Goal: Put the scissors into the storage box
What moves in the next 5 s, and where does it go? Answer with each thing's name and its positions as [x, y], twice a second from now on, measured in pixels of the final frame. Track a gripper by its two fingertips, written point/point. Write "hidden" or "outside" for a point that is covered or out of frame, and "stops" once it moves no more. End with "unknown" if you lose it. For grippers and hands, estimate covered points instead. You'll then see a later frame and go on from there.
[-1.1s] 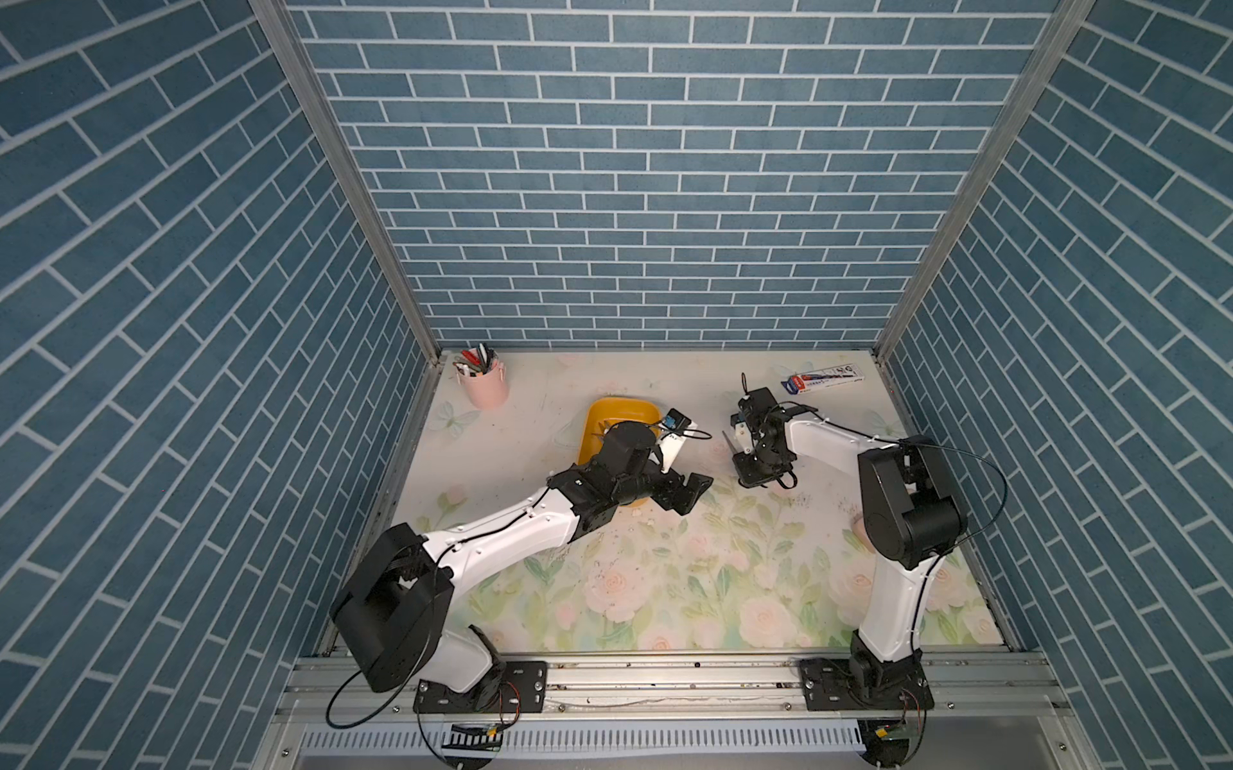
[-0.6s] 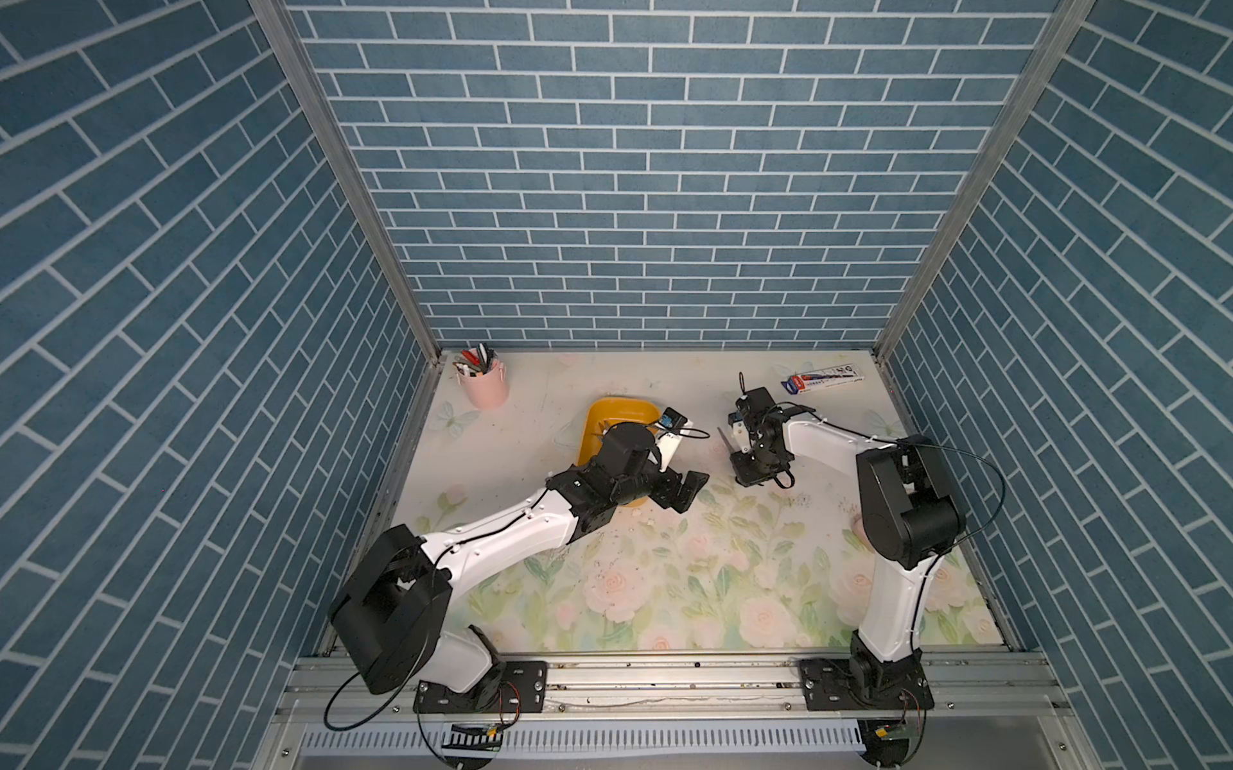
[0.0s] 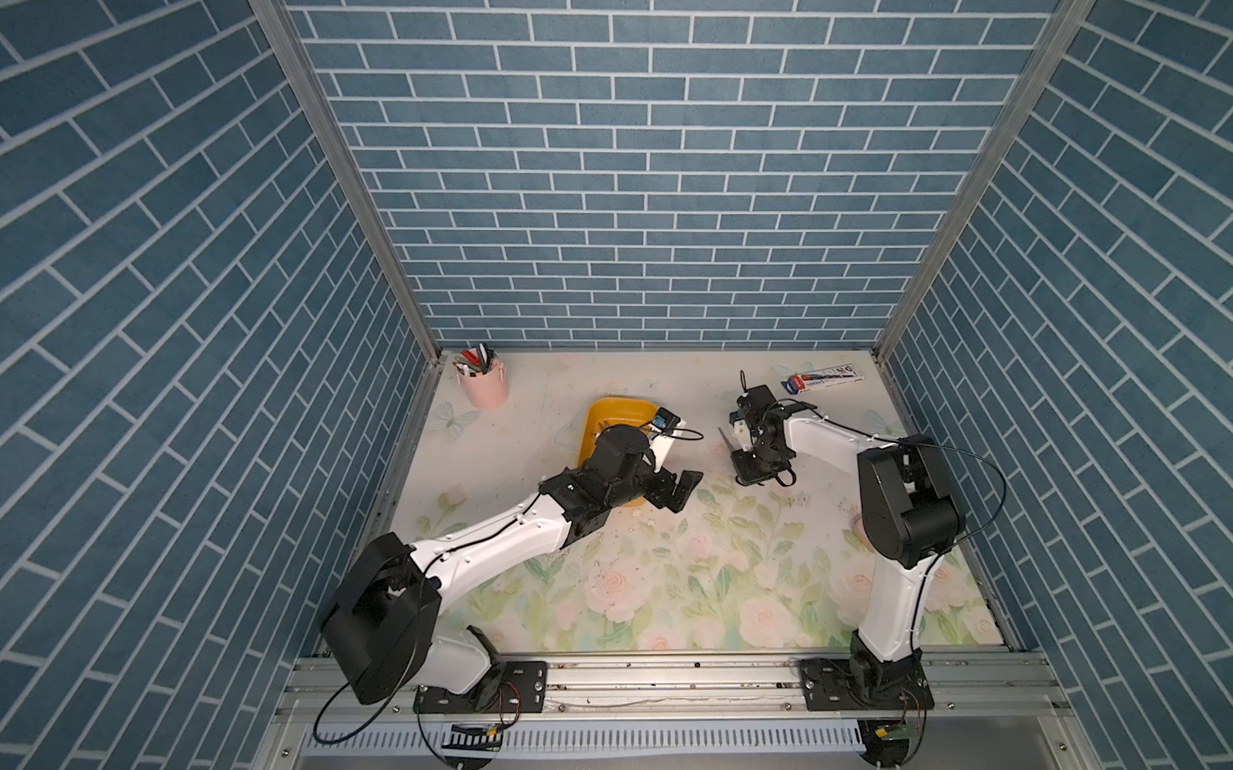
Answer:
black-handled scissors: [738, 460] [734, 455] [718, 433] [676, 422] [630, 430] [622, 449] stops
robot's left gripper: [662, 448]/[701, 476] [654, 445]/[694, 471] [624, 438]/[667, 459] [584, 430]/[631, 443] [539, 447]/[587, 448] [531, 448]/[580, 446] [514, 439]/[564, 432] [453, 445]/[509, 429] [423, 501]/[474, 475] [445, 474]/[497, 458] [470, 462]/[520, 455]
robot's right gripper: [746, 479]/[749, 478] [744, 479]/[747, 478] [727, 446]/[729, 446] [678, 429]/[679, 429] [639, 451]/[640, 450] [630, 467]/[632, 467] [619, 439]/[645, 434] [721, 391]/[774, 380] [815, 431]/[868, 436] [820, 457]/[872, 463] [810, 473]/[859, 473]

